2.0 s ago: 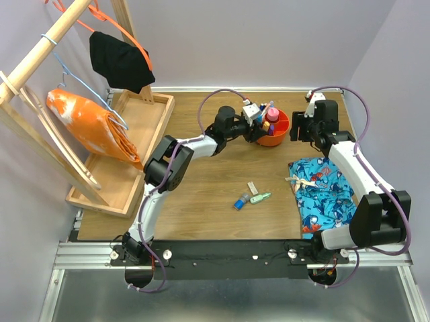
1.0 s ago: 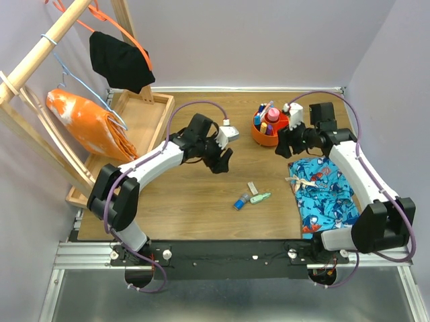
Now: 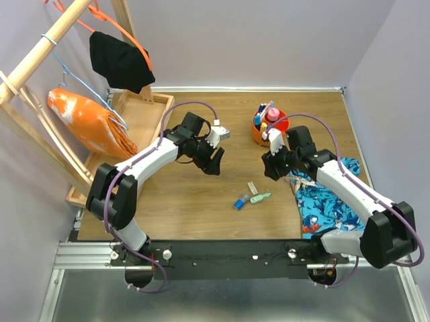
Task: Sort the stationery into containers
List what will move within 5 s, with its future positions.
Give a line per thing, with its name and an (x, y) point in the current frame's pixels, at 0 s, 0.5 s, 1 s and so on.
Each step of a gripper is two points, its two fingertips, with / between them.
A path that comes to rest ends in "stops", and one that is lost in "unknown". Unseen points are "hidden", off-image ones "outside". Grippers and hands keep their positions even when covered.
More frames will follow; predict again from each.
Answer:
robot's left gripper: (212, 164)/(220, 173) (206, 157)/(215, 165) (204, 157)/(213, 164) (204, 156)/(214, 163) (205, 155)/(215, 162) (206, 153)/(214, 161) (208, 152)/(216, 160) (211, 152)/(219, 159) (213, 151)/(220, 158) (213, 157)/(221, 164) (208, 159)/(217, 167)
robot's right gripper: (265, 173)/(273, 166) (248, 179)/(258, 173) (246, 184)/(255, 178) (245, 187)/(252, 182) (248, 180)/(248, 180) (279, 110)/(280, 110) (287, 111)/(288, 111) (285, 117)/(286, 117) (279, 117)/(287, 118) (273, 129)/(281, 127) (259, 192)/(259, 183)

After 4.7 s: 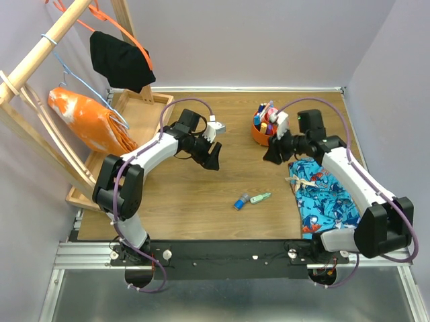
pale green highlighter: (260, 198) (260, 198) (260, 198) (260, 198) (260, 198) (260, 198) (261, 197) (276, 173) (294, 143) hidden hidden
robot's left gripper: (210, 161)/(219, 168) (206, 160)/(215, 168) (204, 162)/(213, 171) (244, 166)/(251, 179) (259, 190)/(263, 203) (263, 193)/(267, 206) (265, 198)/(266, 201) (282, 175)/(283, 179) (301, 125)/(302, 130) (293, 120)/(295, 124) (289, 114)/(292, 120)
robot's right gripper: (264, 158)/(269, 152) (259, 199)/(257, 190) (263, 203)/(260, 195) (277, 158)/(284, 149) (312, 125)/(331, 126) (315, 120)/(334, 123) (314, 124)/(333, 128) (320, 123)/(339, 128) (324, 123)/(343, 128) (327, 123)/(345, 129) (327, 125)/(345, 132)

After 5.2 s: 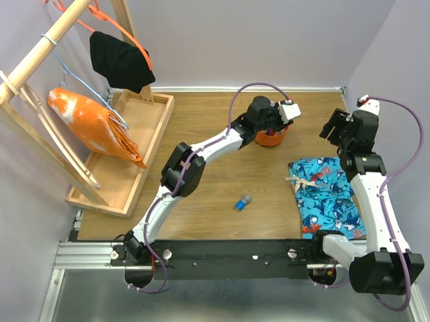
blue and grey glue stick: (243, 202) (243, 202) (243, 202) (243, 202) hidden hidden hidden (276, 103) hidden (288, 108) (284, 111)
robot's left gripper: (288, 112)/(292, 120) (279, 108)/(286, 121) (210, 136)/(222, 150) (171, 151)/(187, 157) (168, 151)/(184, 157) (168, 153)/(185, 159) (170, 154)/(186, 159) (177, 147)/(192, 153) (184, 141)/(198, 147) (190, 141)/(204, 148) (191, 141)/(205, 148)
robot's right gripper: (327, 126)/(344, 132) (316, 128)/(333, 132) (270, 166)/(277, 154) (243, 203)/(237, 189) (242, 209)/(234, 196) (241, 211)/(234, 201) (231, 199)/(229, 193) (268, 107)/(274, 104) (283, 102)/(288, 101) (285, 98)/(290, 98) (281, 102)/(286, 102)

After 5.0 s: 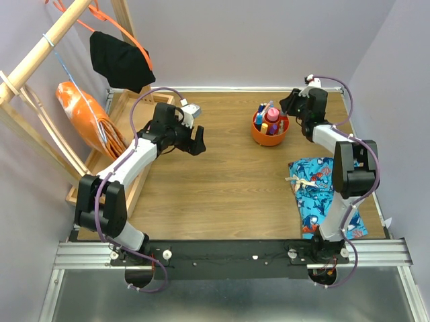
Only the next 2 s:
robot's left gripper: (192, 141)/(206, 149) (193, 141)/(207, 149) (192, 139)/(207, 148) (193, 129)/(210, 141) unknown
robot's right gripper: (281, 102)/(286, 102) (279, 102)/(287, 103) (288, 96)/(303, 99) (306, 131)/(328, 136) unknown

